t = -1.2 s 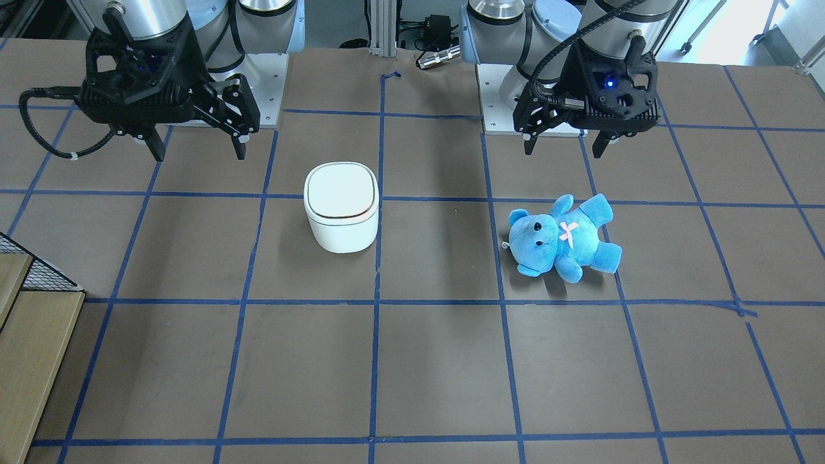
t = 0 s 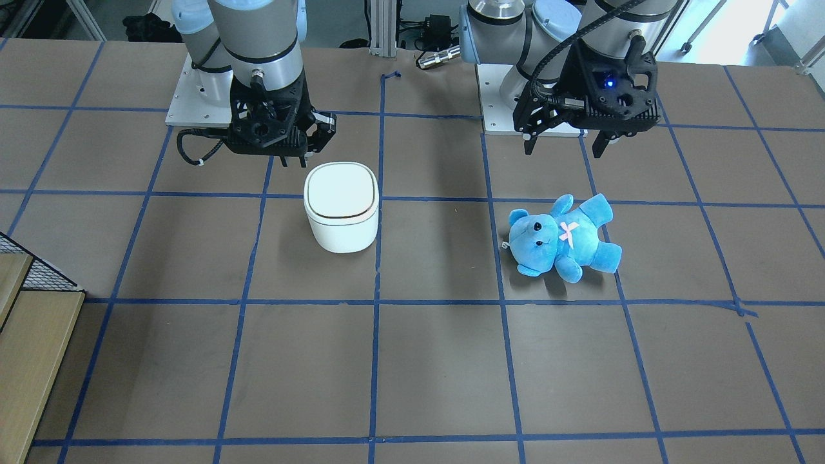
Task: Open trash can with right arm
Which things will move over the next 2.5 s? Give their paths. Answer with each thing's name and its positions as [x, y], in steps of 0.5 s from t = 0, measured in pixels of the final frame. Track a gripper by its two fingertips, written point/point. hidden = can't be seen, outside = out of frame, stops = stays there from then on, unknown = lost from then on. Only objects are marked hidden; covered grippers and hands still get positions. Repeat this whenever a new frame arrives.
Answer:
left gripper: [284, 166]/[304, 168] [304, 185]/[318, 186] [322, 201]/[331, 201] [315, 189]/[333, 189] [309, 176]/[335, 176] [266, 151]/[327, 154]

